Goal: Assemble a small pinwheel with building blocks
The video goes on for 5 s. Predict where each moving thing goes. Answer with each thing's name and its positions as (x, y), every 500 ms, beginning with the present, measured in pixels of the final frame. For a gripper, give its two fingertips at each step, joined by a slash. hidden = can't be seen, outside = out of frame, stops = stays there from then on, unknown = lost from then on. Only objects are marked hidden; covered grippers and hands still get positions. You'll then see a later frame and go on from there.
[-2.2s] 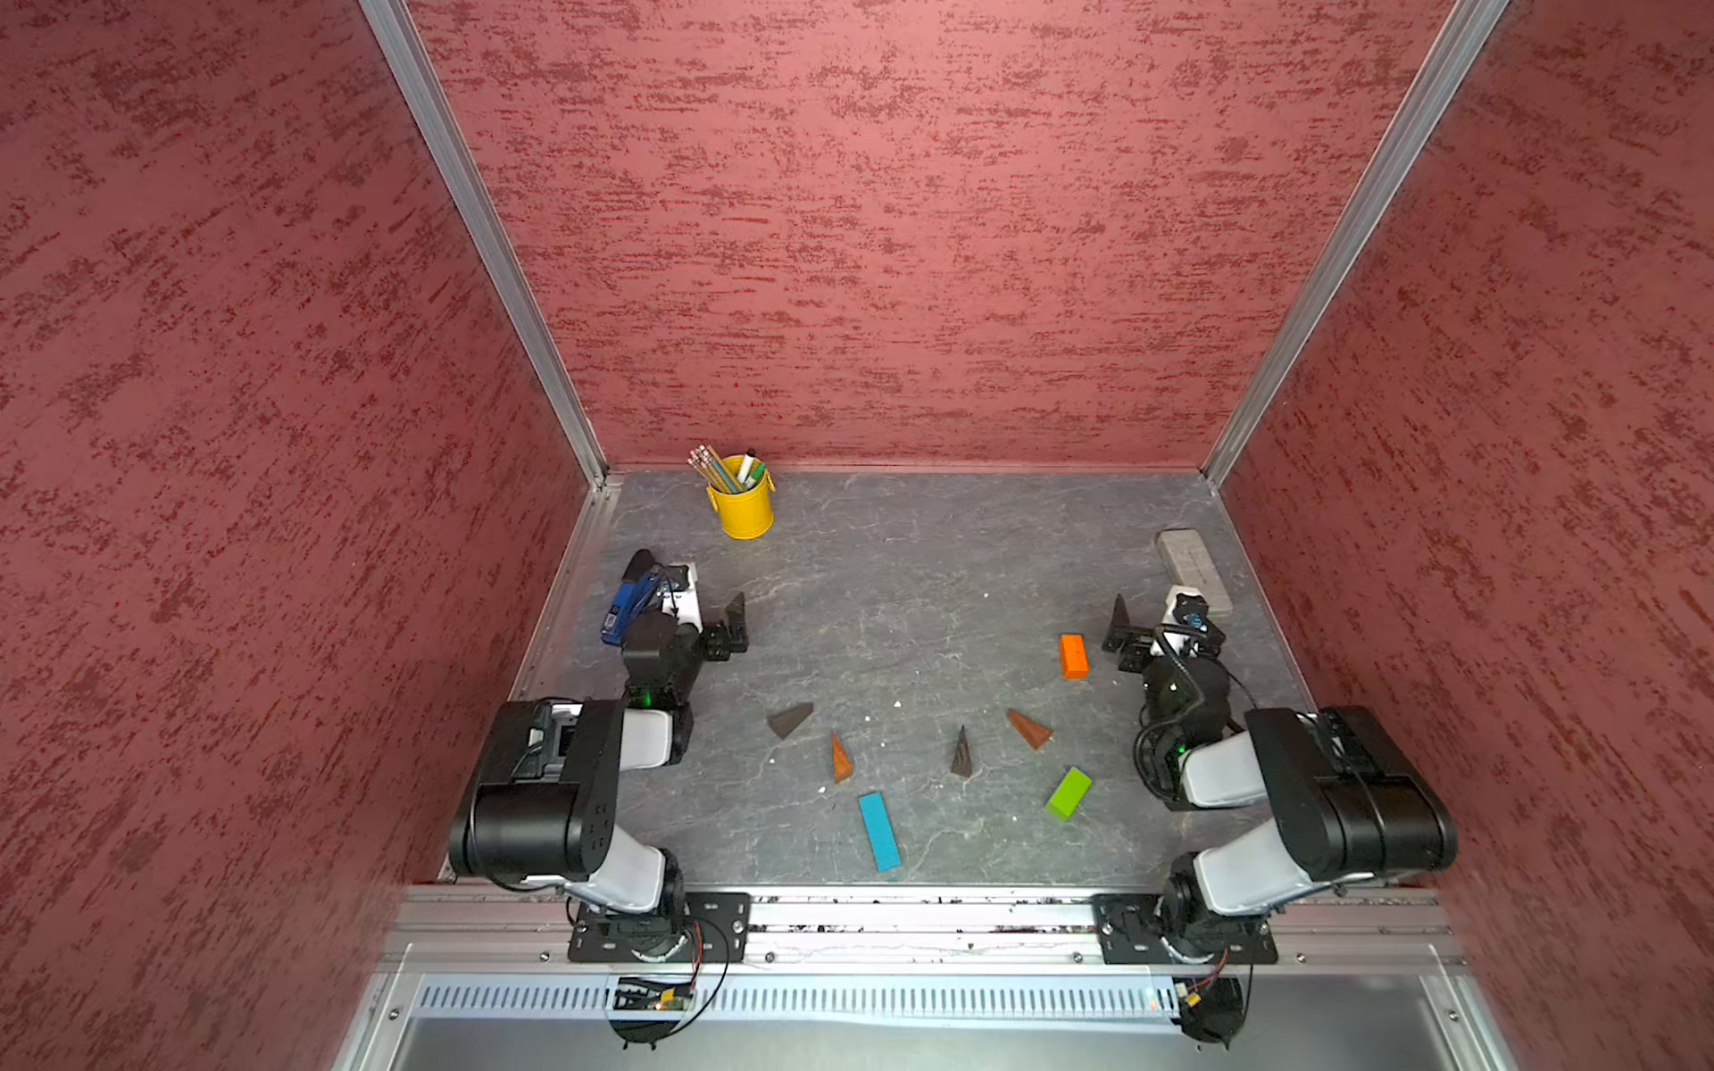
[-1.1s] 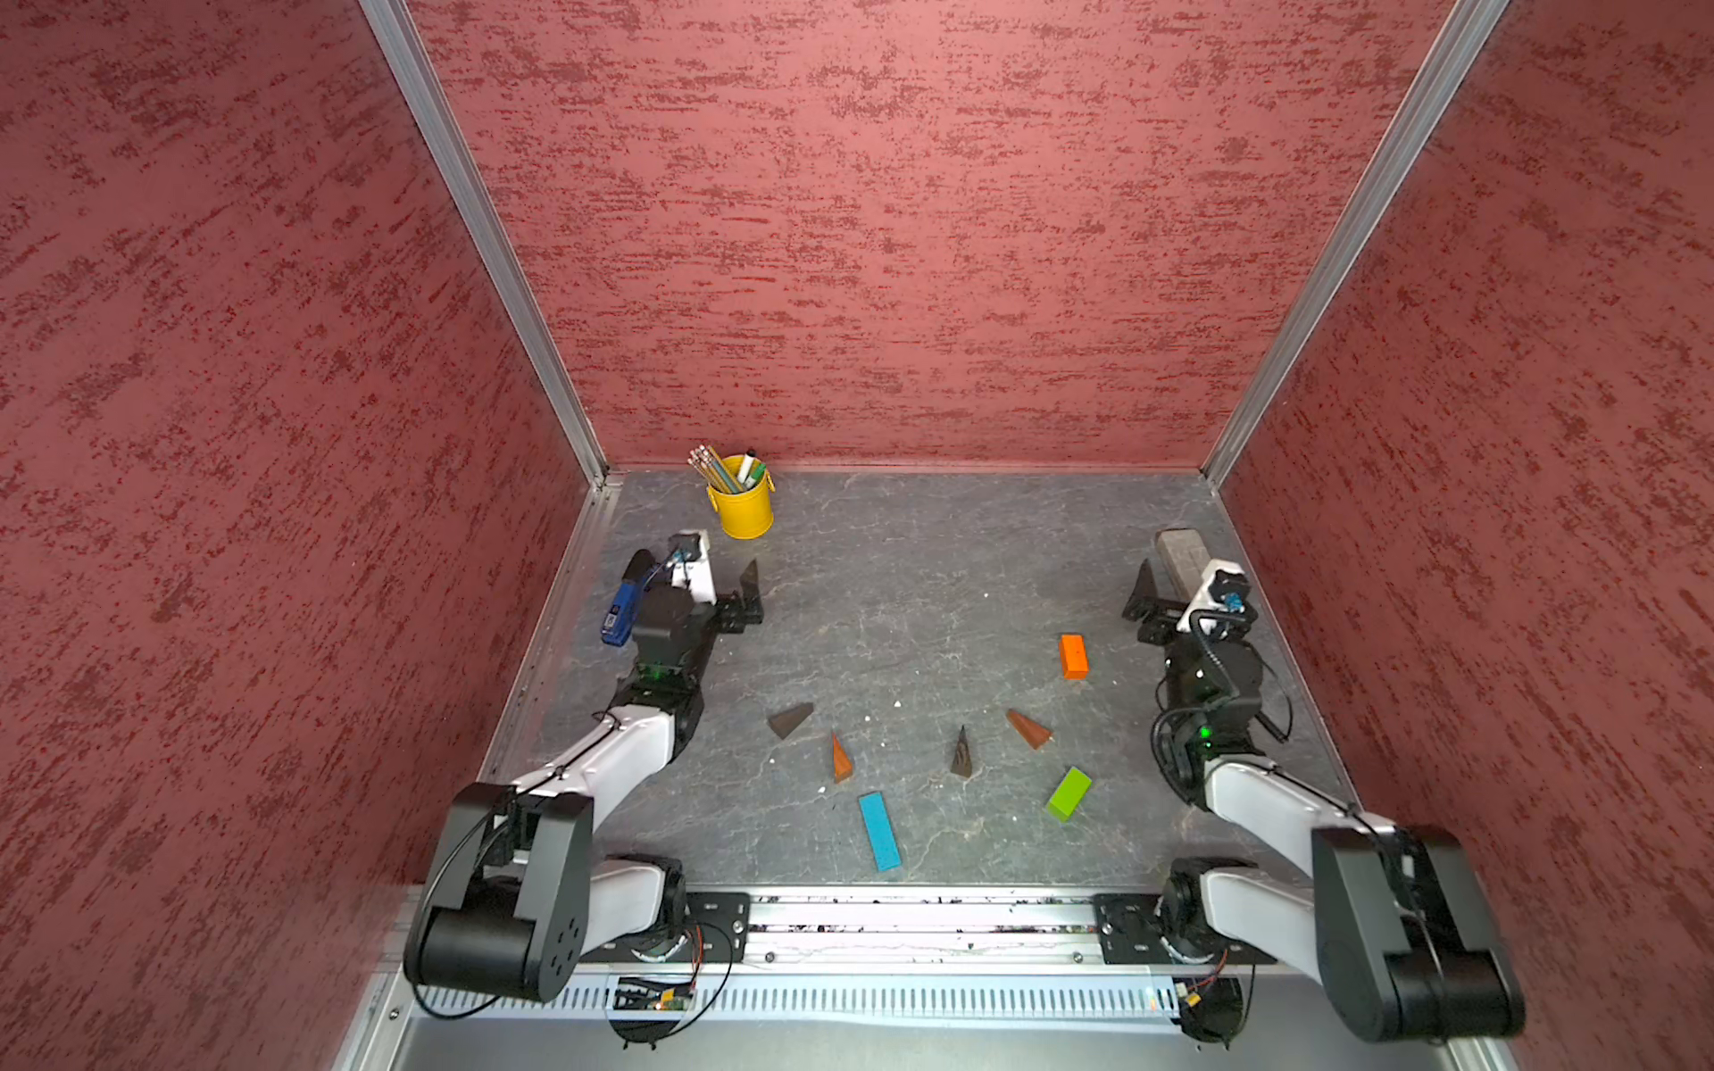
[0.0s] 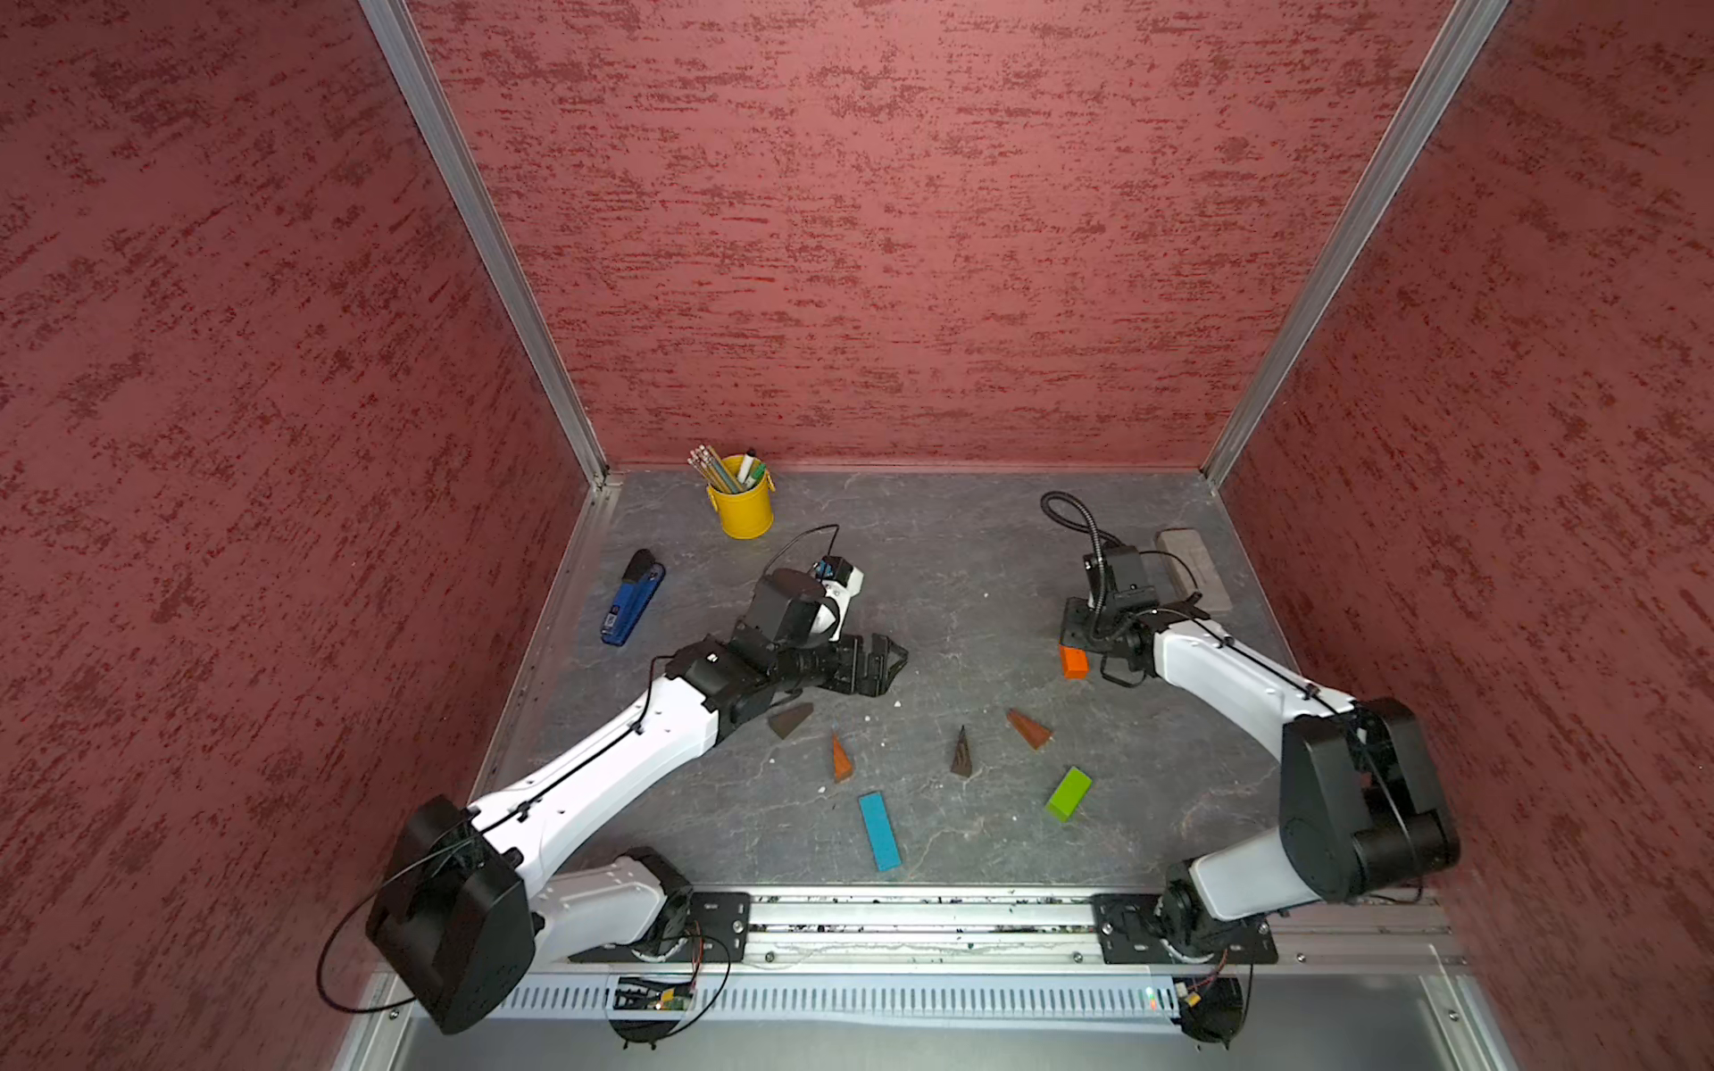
orange rectangular block: (1074, 653) (1074, 653) (1074, 653) hidden (894, 613) (873, 633) stops
robot's left gripper: (847, 645)/(905, 657) (836, 659)/(891, 672) (835, 659)/(890, 673) (805, 692)/(853, 687) (753, 758)/(801, 720) (746, 774)/(793, 731) (748, 749)/(794, 713) (751, 738)/(796, 705) (751, 690)/(803, 673) (799, 683)/(846, 678) (806, 701)/(857, 706)
robot's right gripper: (1069, 622)/(1101, 628) (1062, 649)/(1091, 651) (1064, 654)/(1083, 656) (985, 598)/(1002, 591) (890, 621)/(894, 602) (887, 646)/(884, 628) (887, 650)/(882, 627) (887, 654)/(880, 619) (920, 637)/(926, 608) (1006, 708)/(1033, 714) (1039, 778)/(1066, 791)

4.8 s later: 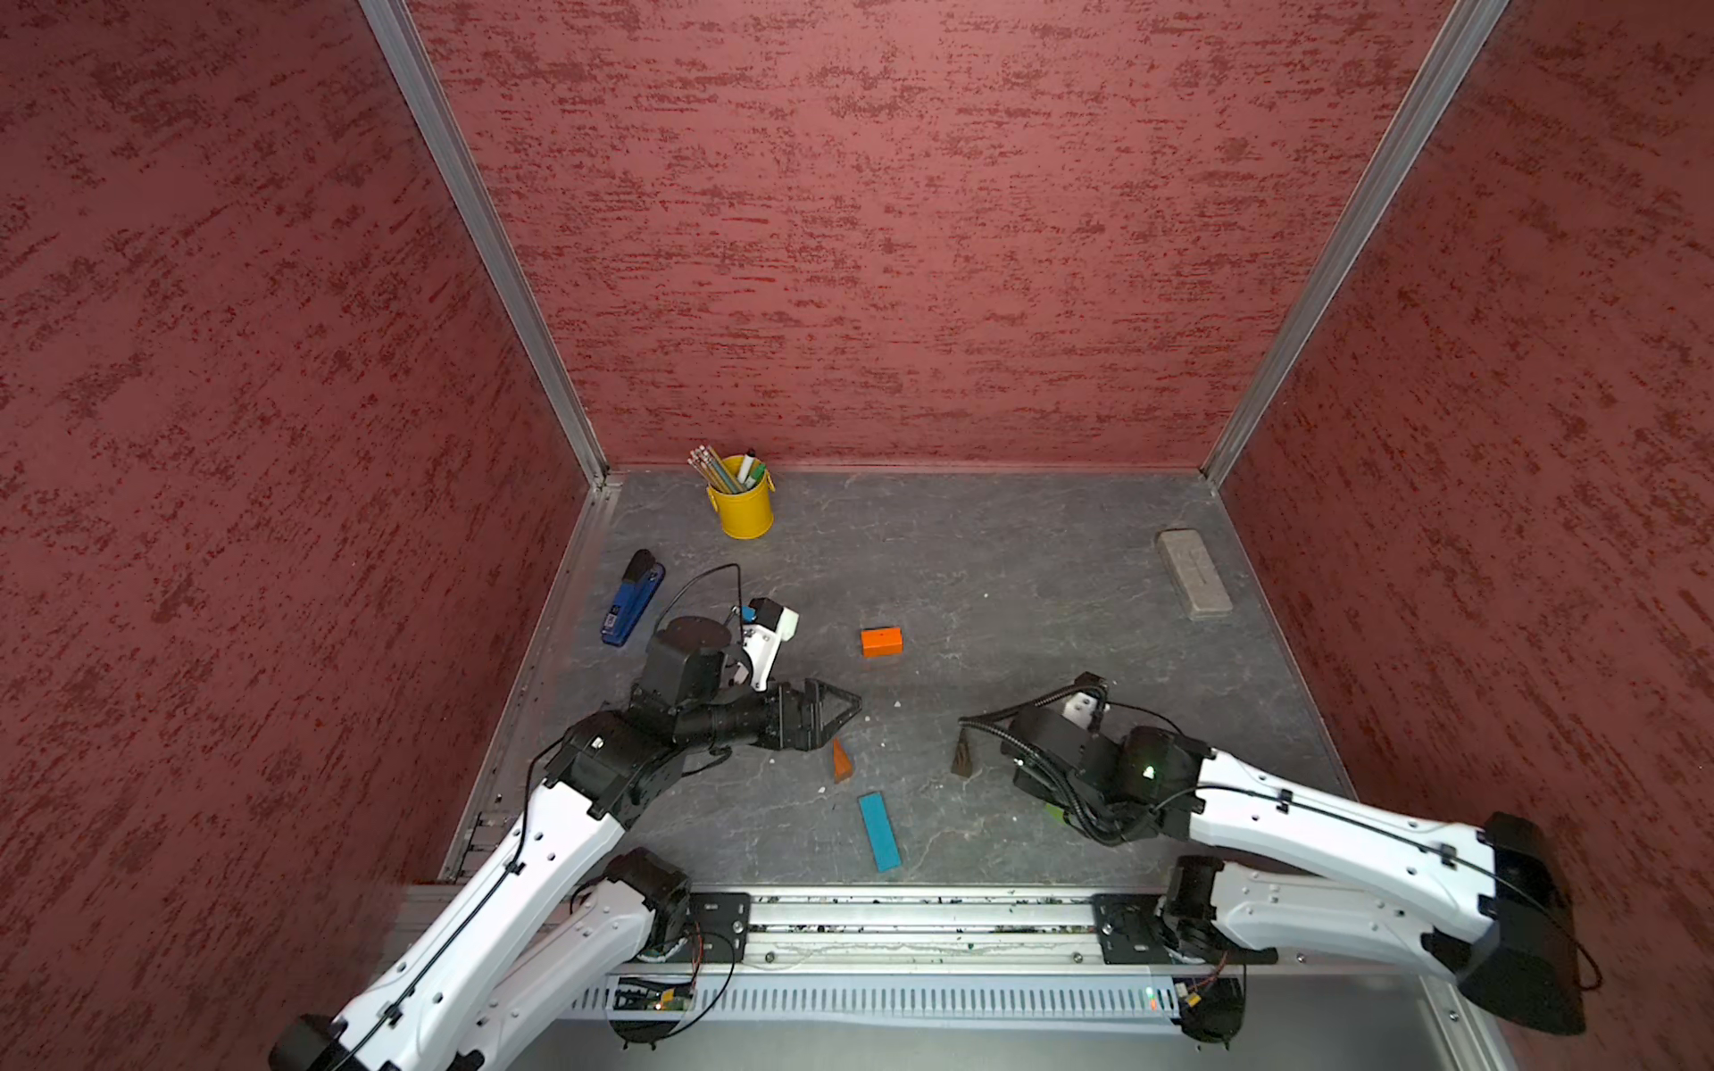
green rectangular block: (1069, 793) hidden hidden hidden hidden hidden hidden (892, 659) (890, 665) stops
robot's left gripper: (809, 699)/(859, 704) (806, 704)/(857, 708) (812, 706)/(863, 711) (817, 700)/(866, 706) (817, 700)/(866, 707) (805, 689)/(850, 687) (763, 701)/(806, 671) (730, 717)/(773, 672) (746, 716)/(782, 671) stops
robot's right gripper: (1022, 757)/(1049, 768) (1058, 793)/(1090, 811) (1057, 788)/(1089, 808) (1057, 781)/(1086, 798) (1056, 783)/(1081, 798) (1049, 763)/(1070, 772) (941, 644)/(960, 636) (899, 670)/(906, 650) (894, 681)/(894, 660) (893, 686)/(891, 657) (903, 683)/(912, 648)

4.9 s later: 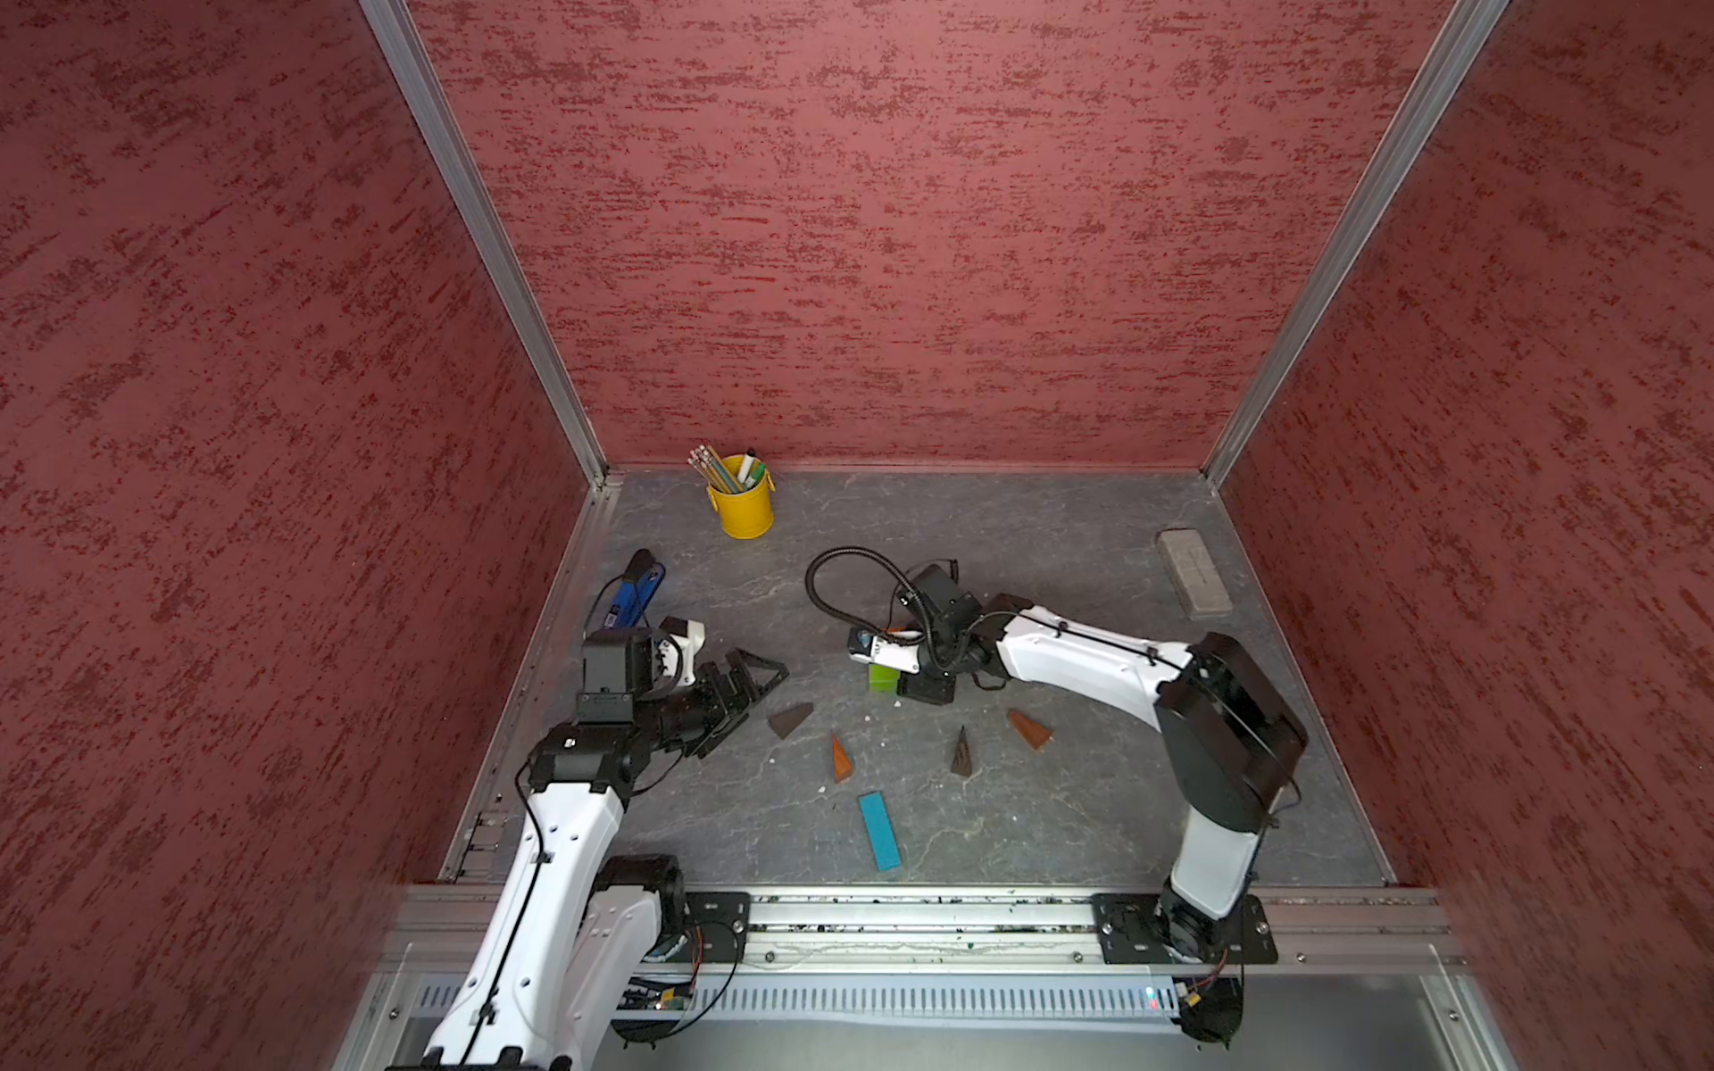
robot's left gripper: (748, 710)/(785, 672) (782, 673)/(816, 648) (797, 671)/(821, 633) (799, 651)/(821, 614) stops
robot's right gripper: (903, 689)/(907, 653) (897, 714)/(924, 688) (892, 709)/(925, 691) (889, 700)/(921, 685) (886, 695)/(912, 682) (890, 685)/(915, 673) (888, 674)/(913, 662) stops

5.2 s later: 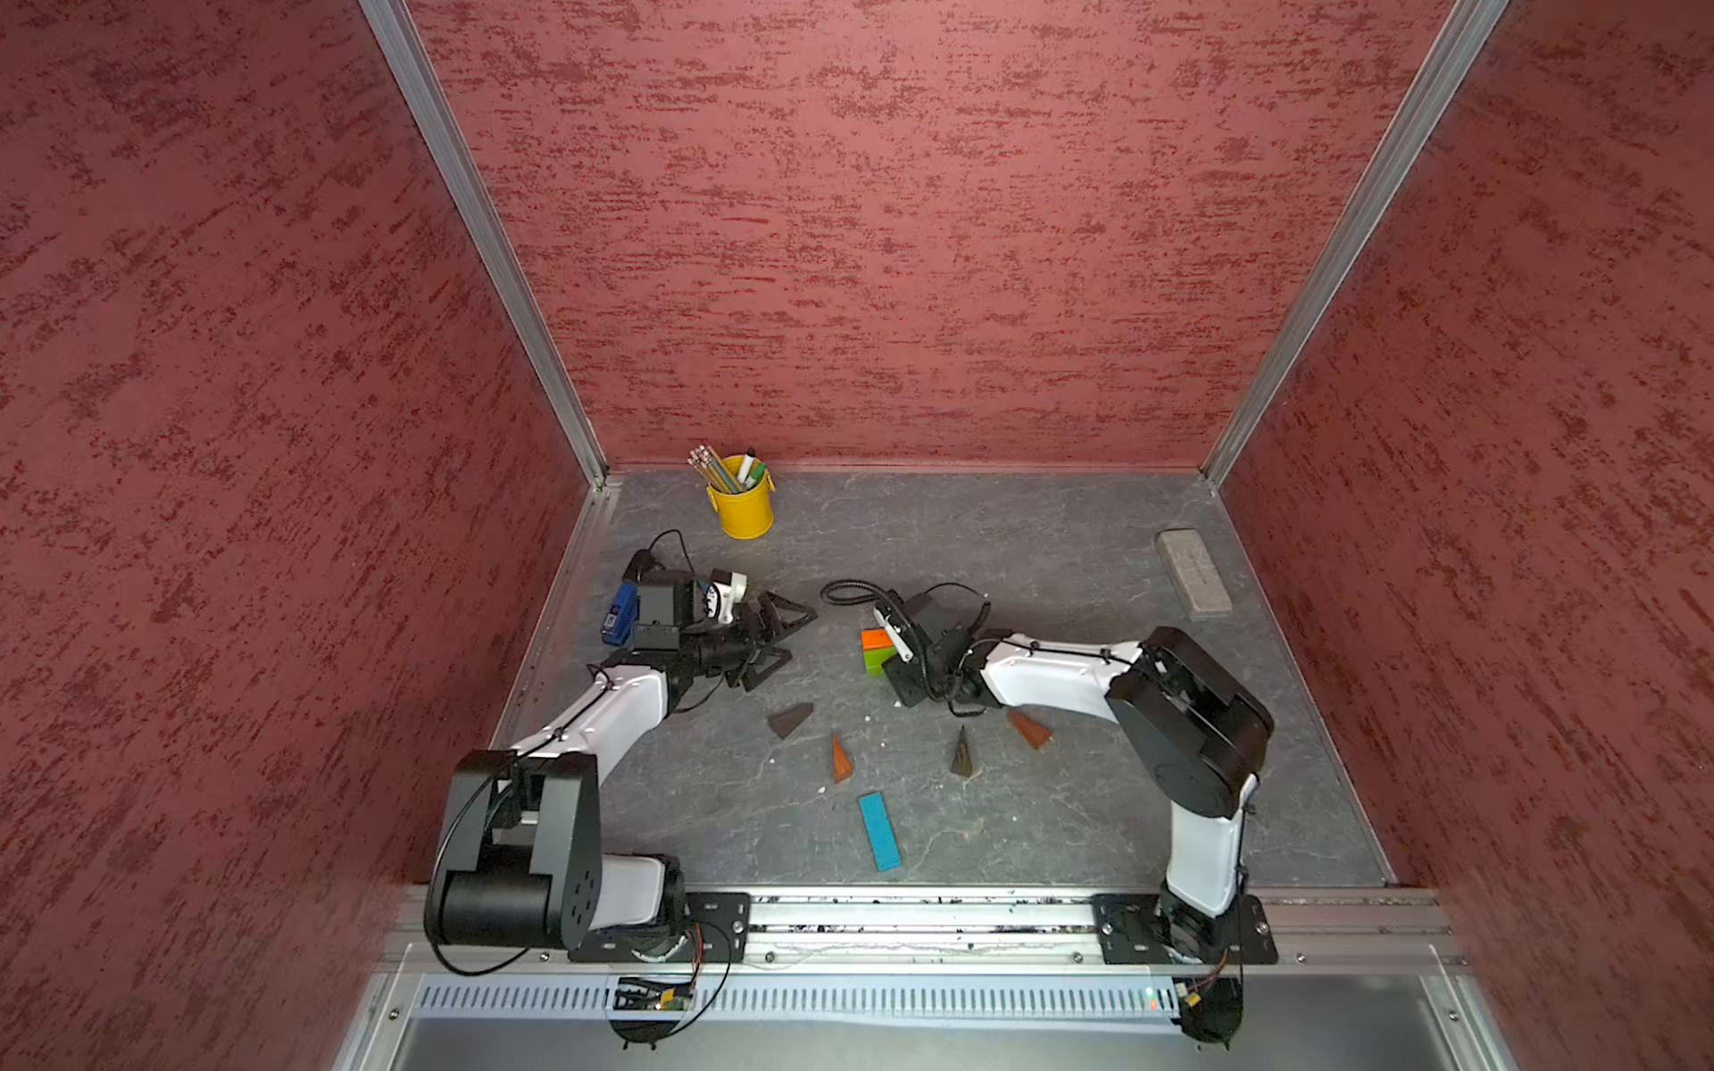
robot's left gripper: (791, 652)/(814, 614) (791, 653)/(814, 614) (790, 654)/(814, 616) (760, 629)/(795, 601) (762, 637)/(816, 672) (766, 711)/(790, 756) (772, 716)/(790, 747) stops
robot's right gripper: (892, 671)/(917, 655) (891, 670)/(916, 654) (890, 670)/(916, 654) (914, 656)/(946, 636) (915, 675)/(966, 637) (926, 694)/(970, 649) (912, 730)/(947, 682) stops

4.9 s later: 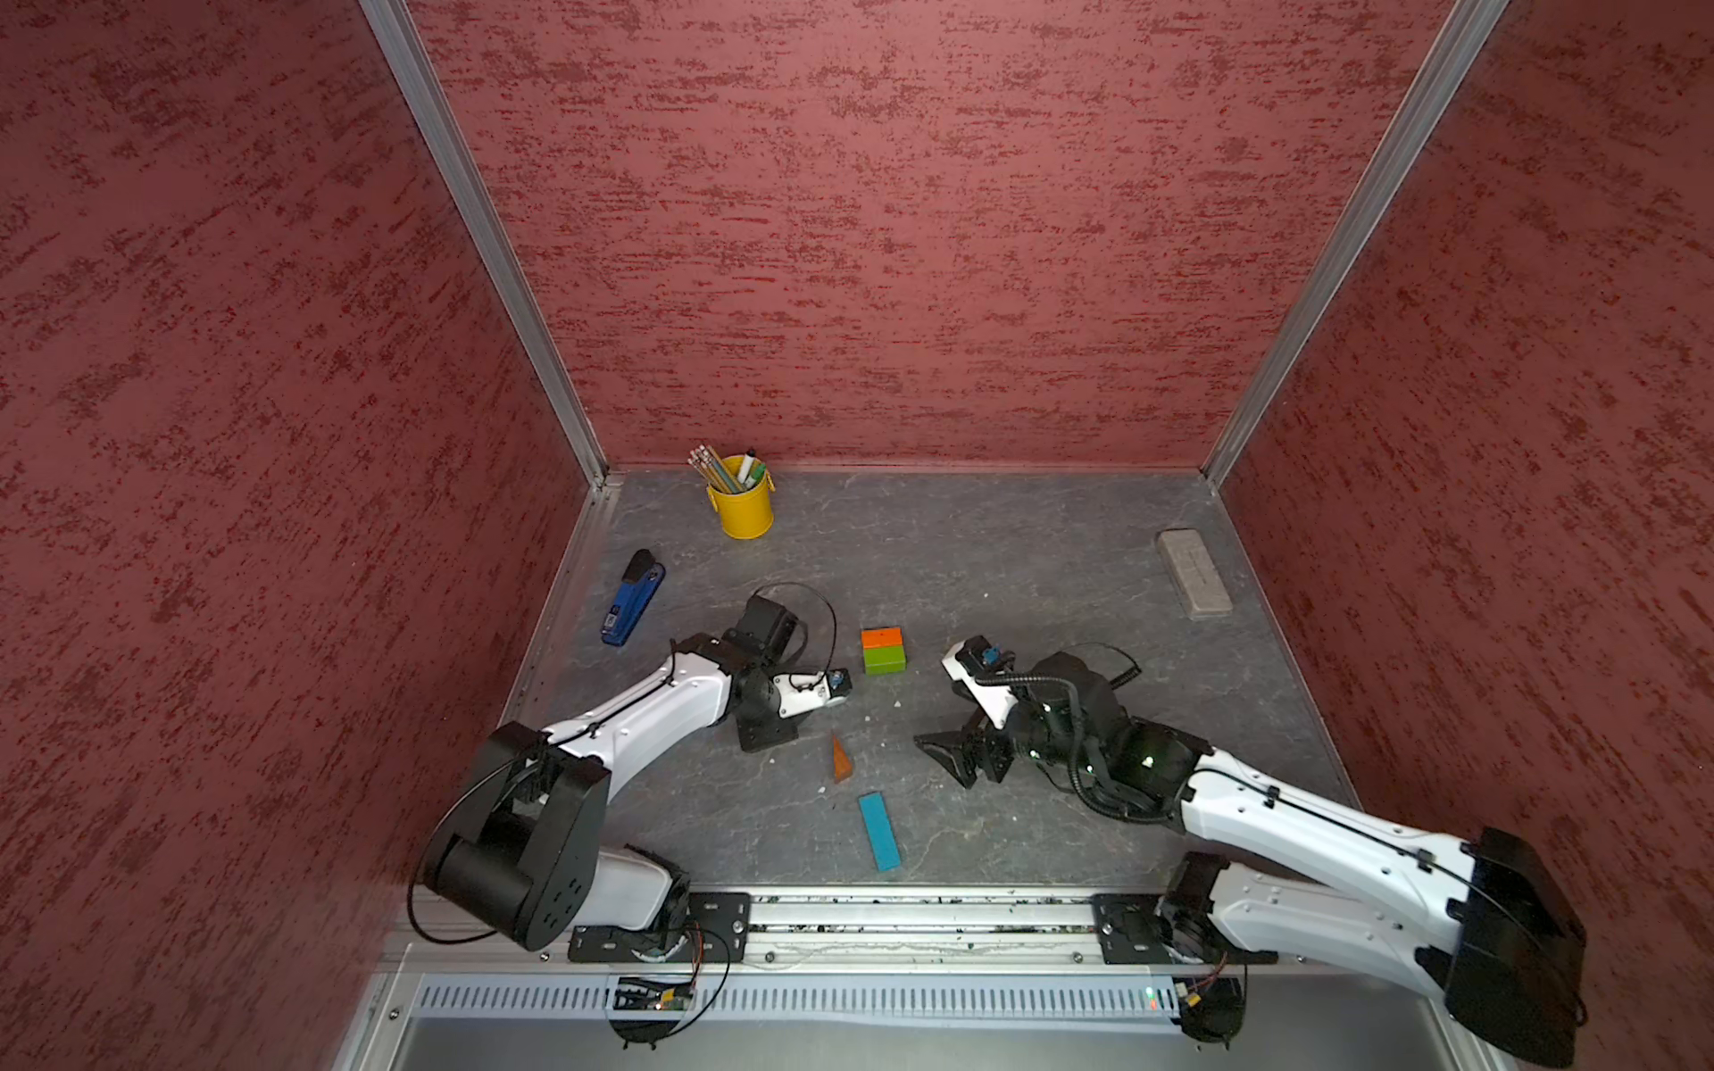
robot's left gripper: (780, 706)/(786, 740) (779, 711)/(785, 740) (780, 711)/(785, 735) (782, 713)/(786, 730) (779, 675)/(783, 691) (806, 599)/(805, 615) (822, 585)/(817, 601) (825, 588)/(819, 610) (811, 557)/(820, 586) (801, 595)/(817, 616) (802, 601)/(815, 617)
robot's right gripper: (916, 742)/(951, 690) (919, 746)/(954, 695) (920, 747)/(955, 695) (921, 746)/(956, 694) (929, 742)/(961, 684) (937, 751)/(961, 680) (953, 779)/(968, 702) stops

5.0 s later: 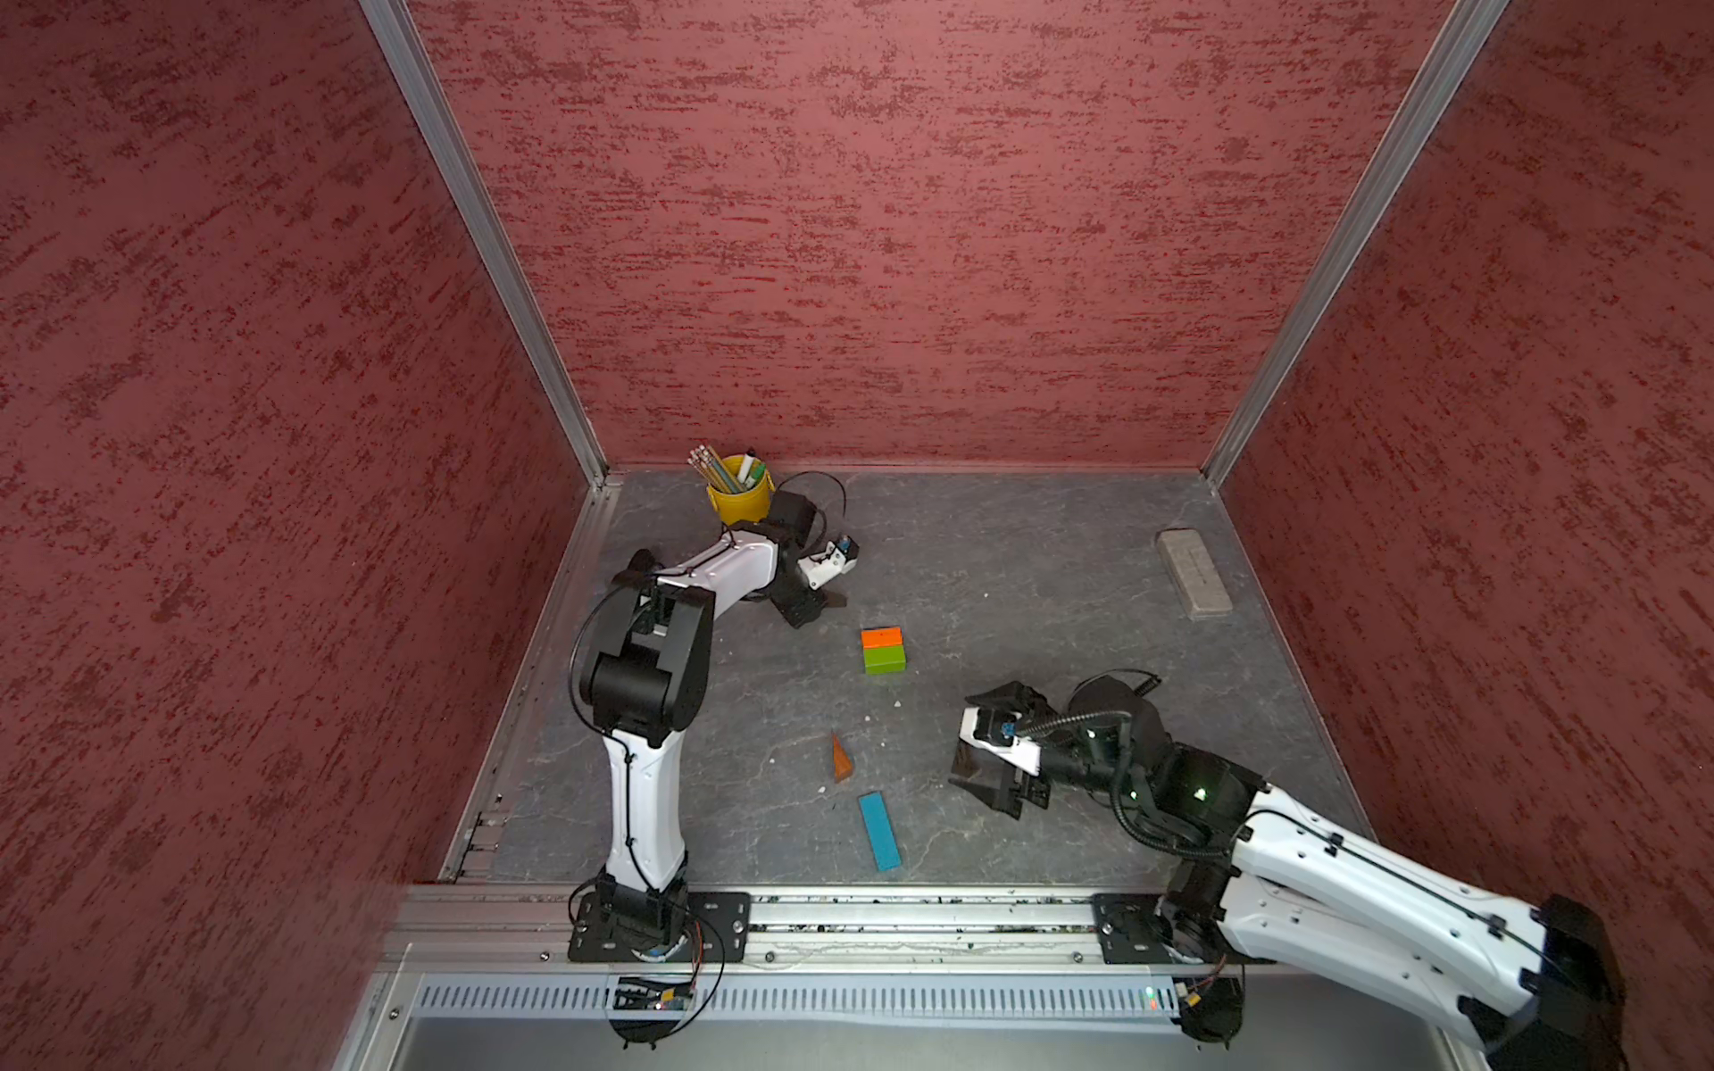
robot's left gripper: (802, 601)/(815, 617) (805, 596)/(815, 611) (818, 592)/(825, 607) (831, 590)/(835, 607) (840, 594)/(843, 613) (842, 597)/(845, 616) (835, 592)/(839, 614) (770, 578)/(801, 604) (805, 707)/(837, 713) (807, 777)/(844, 784) (818, 775)/(855, 782)
robot's right gripper: (951, 782)/(966, 704) (951, 782)/(966, 704) (951, 782)/(966, 704) (951, 782)/(965, 705) (950, 783)/(965, 705) (950, 783)/(965, 704) (952, 776)/(970, 697) (960, 736)/(995, 665) (953, 758)/(980, 684) stops

